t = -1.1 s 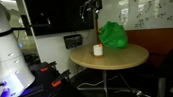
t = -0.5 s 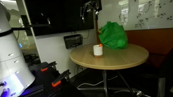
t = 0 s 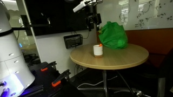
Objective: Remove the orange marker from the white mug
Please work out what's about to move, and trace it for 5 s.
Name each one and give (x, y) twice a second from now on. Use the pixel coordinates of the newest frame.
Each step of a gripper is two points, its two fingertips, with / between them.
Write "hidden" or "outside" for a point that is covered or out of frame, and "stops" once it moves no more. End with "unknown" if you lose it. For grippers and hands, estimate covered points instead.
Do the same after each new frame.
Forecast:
orange marker: (99, 50) (99, 50) (99, 50) (99, 50) (99, 50) (99, 50) (98, 50) (98, 49) (97, 42) (91, 40) (83, 44)
gripper: (98, 31)/(91, 31) (99, 39)/(93, 39) (101, 44)/(97, 44) (101, 45)/(98, 44) (100, 47)/(97, 46) (100, 47)/(98, 47) (100, 47)/(99, 47) (100, 47)/(99, 46) (99, 39)/(98, 39) (94, 33)/(93, 33) (84, 43)/(82, 43)

